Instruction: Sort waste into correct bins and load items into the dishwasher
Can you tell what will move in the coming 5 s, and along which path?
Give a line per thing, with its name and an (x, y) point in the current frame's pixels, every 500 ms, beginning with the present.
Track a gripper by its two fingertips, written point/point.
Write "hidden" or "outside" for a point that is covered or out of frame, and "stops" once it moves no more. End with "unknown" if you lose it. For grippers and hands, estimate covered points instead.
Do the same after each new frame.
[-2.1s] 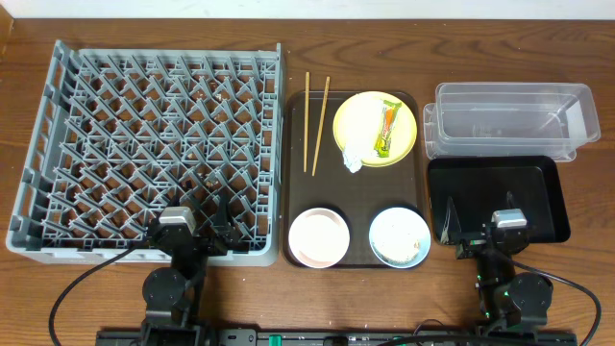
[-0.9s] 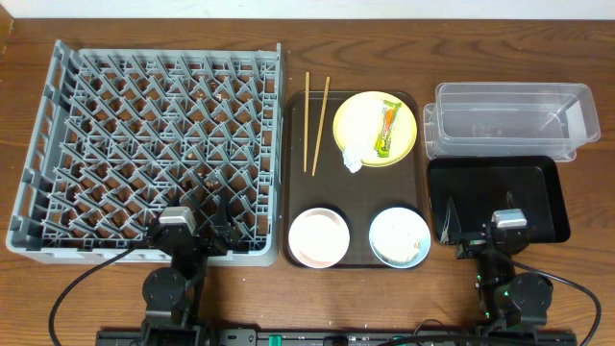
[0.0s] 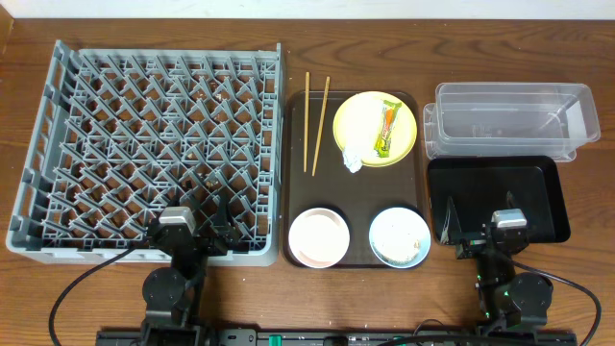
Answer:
green and orange snack wrapper: (387, 128) (387, 128) (387, 128) (387, 128) (387, 128) (388, 129) (403, 122) (453, 107) (479, 128) (476, 129) (473, 129)
robot's left gripper: (178, 200)/(223, 197) (182, 199)/(227, 198) (178, 181)/(227, 178) (186, 169)/(235, 164) (197, 162)/(244, 159) (198, 165)/(246, 163) stops
robot's right gripper: (450, 198)/(504, 194) (438, 202)/(489, 192) (442, 188)/(495, 171) (423, 147)/(464, 141) (364, 136)/(406, 129) (378, 121)/(398, 124) (391, 132)/(391, 132) (478, 103)/(478, 103) (466, 85)/(481, 96) (355, 116)/(395, 119) (367, 135)/(373, 136)

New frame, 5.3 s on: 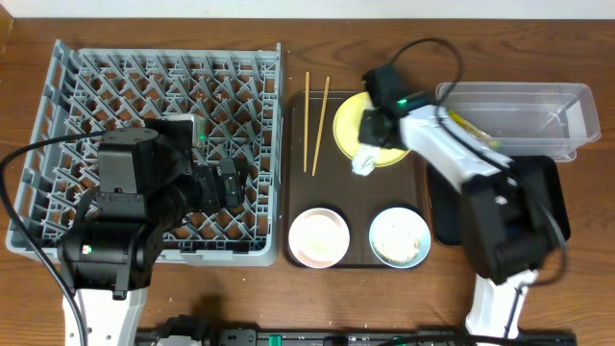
crumpled white napkin: (369, 139) hidden hidden hidden hidden hidden (485, 126) (485, 126) (485, 126) hidden hidden
white cup: (318, 236) (318, 236) (318, 236) (318, 236) (318, 236) (318, 236) (320, 231) (324, 215) (329, 199) (331, 184) (334, 169)
robot's left gripper: (199, 169)/(246, 166) (199, 170)/(246, 167) (199, 170)/(246, 167) (223, 175)/(262, 177) (264, 196)/(298, 205) (272, 209)/(303, 215) (200, 193)/(242, 181) (192, 192)/(236, 179) (216, 169)/(258, 159) (292, 148)/(317, 158) (322, 169)/(338, 190)
robot's right gripper: (381, 134)/(381, 134) (488, 116)/(488, 116) (477, 102)/(502, 123) (427, 134)/(459, 141) (410, 153)/(443, 157) (406, 157)/(433, 159) (337, 228)/(358, 217) (335, 236)/(342, 233) (358, 174)/(358, 174) (369, 129)/(369, 129) (346, 141)/(346, 141)

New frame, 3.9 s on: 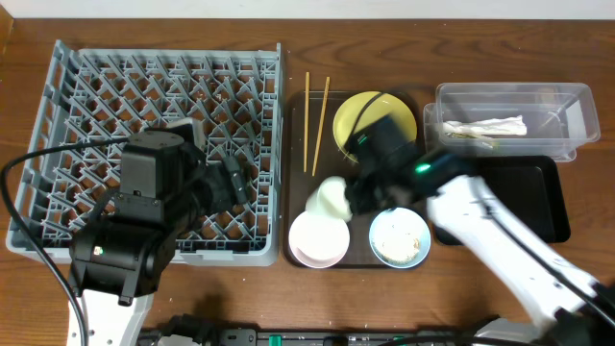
white cup: (329, 201) (331, 186) (333, 171) (332, 167) (332, 165) (288, 178) (180, 211) (129, 218) (130, 223) (132, 223) hidden
robot's left gripper: (207, 176)/(250, 164) (285, 147)/(313, 154) (316, 167)/(333, 185) (330, 170)/(343, 192) (332, 161)/(345, 185) (308, 168)/(328, 178) (168, 213)/(200, 192) (100, 238)/(128, 207) (116, 233)/(144, 201) (123, 232)/(155, 196) (207, 181)/(249, 175)
robot's right gripper: (350, 191)/(350, 191) (371, 128)/(371, 128) (349, 140)/(349, 140) (336, 150)/(336, 150) (336, 150)/(336, 150) (342, 146)/(342, 122) (371, 140)/(392, 135) (377, 143)/(405, 137) (378, 144)/(406, 139) (378, 145)/(406, 140) (396, 155)/(423, 157)

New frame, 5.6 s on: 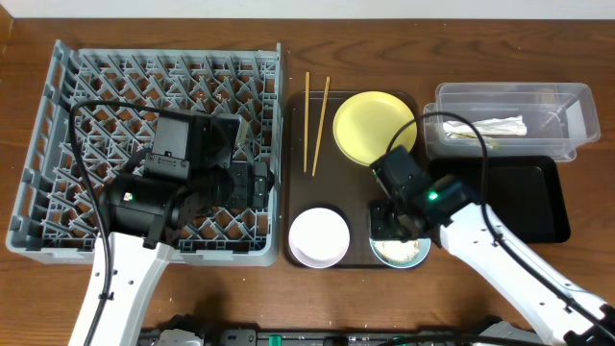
light blue bowl: (400, 237) (402, 238) (398, 223) (449, 199) (473, 184) (474, 183) (480, 184) (483, 184) (456, 203) (407, 201) (395, 202)
rice and food scraps: (398, 240) (400, 242) (397, 227) (452, 206) (475, 209) stops
robot's left gripper: (226, 176)/(272, 179) (226, 176)/(272, 179) (225, 176)/(272, 179) (225, 175)/(272, 178) (223, 175)/(271, 178) (222, 175)/(272, 178) (222, 175)/(272, 178) (222, 173)/(273, 176) (222, 172)/(273, 175) (223, 169)/(273, 172) (224, 159)/(275, 161)
robot's right gripper: (372, 227)/(386, 227) (370, 233)/(375, 234) (374, 222)/(374, 222) (431, 186)/(431, 186) (468, 174)/(468, 174) (471, 181)/(471, 181) (477, 180)/(477, 180) (481, 177)/(481, 177) (442, 193)/(442, 193) (378, 206)/(378, 206) (361, 210)/(390, 203)

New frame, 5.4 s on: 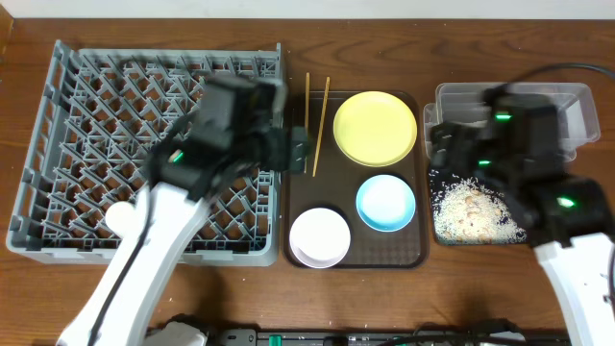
wooden chopstick: (321, 126) (321, 126) (321, 126) (312, 114) (300, 100) (263, 126) (266, 141) stops
robot's left gripper: (265, 135)/(312, 141) (306, 133)/(331, 138) (312, 133)/(328, 138) (319, 139)/(321, 139) (305, 113)/(307, 113) (249, 141)/(251, 141) (256, 147)/(266, 148) (279, 126)/(293, 128) (304, 116)/(318, 119) (302, 126)/(315, 129) (311, 134)/(313, 135)
robot's right gripper: (435, 131)/(474, 141) (451, 145)/(485, 162) (447, 146)/(480, 163) (447, 147)/(479, 163) (448, 148)/(478, 163) (448, 151)/(478, 166) stops

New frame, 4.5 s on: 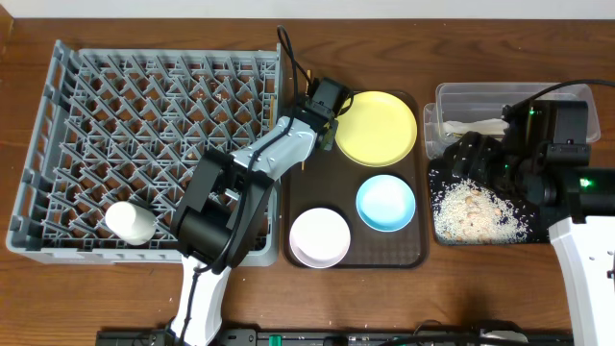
light blue bowl: (385, 203) (385, 203) (385, 203) (385, 203) (385, 203) (385, 203) (385, 203) (385, 203) (378, 198) (342, 172) (210, 119)
wooden chopstick: (306, 120) (313, 126) (279, 101) (266, 139) (269, 147) stops
robot's left gripper: (302, 126)/(315, 129) (311, 134)/(313, 135) (275, 112)/(278, 113) (260, 144)/(264, 144) (255, 151)/(265, 152) (227, 146)/(260, 147) (278, 149)/(309, 157) (338, 176)/(360, 186) (364, 201)/(366, 202) (307, 153)/(309, 154) (182, 116)/(183, 116)
robot's right gripper: (447, 152)/(478, 168) (446, 154)/(478, 170) (446, 155)/(478, 171) (446, 155)/(478, 171) (446, 155)/(478, 171) (449, 153)/(485, 169) (468, 150)/(502, 171) (534, 161)/(563, 204) stops

